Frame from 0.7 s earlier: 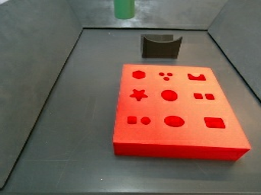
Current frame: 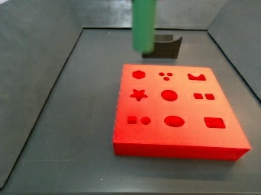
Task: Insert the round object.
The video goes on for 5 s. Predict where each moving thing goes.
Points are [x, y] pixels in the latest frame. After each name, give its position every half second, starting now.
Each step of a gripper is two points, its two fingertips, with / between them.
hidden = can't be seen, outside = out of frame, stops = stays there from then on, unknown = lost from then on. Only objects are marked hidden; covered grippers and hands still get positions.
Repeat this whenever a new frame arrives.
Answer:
green cylinder: [144, 23] [166, 31] [184, 39] [195, 44] [194, 45] [186, 54] [183, 63] [184, 68] [176, 74] [172, 77] [170, 88]
gripper: outside [179, 18]/[152, 21] [200, 25]/[172, 28] [209, 36]/[181, 36] [206, 38]/[179, 37] [204, 45]/[181, 44] [188, 59]/[166, 57] [194, 65]/[173, 62] [187, 71]/[167, 68] [183, 74]/[163, 71] [180, 87]/[162, 83]

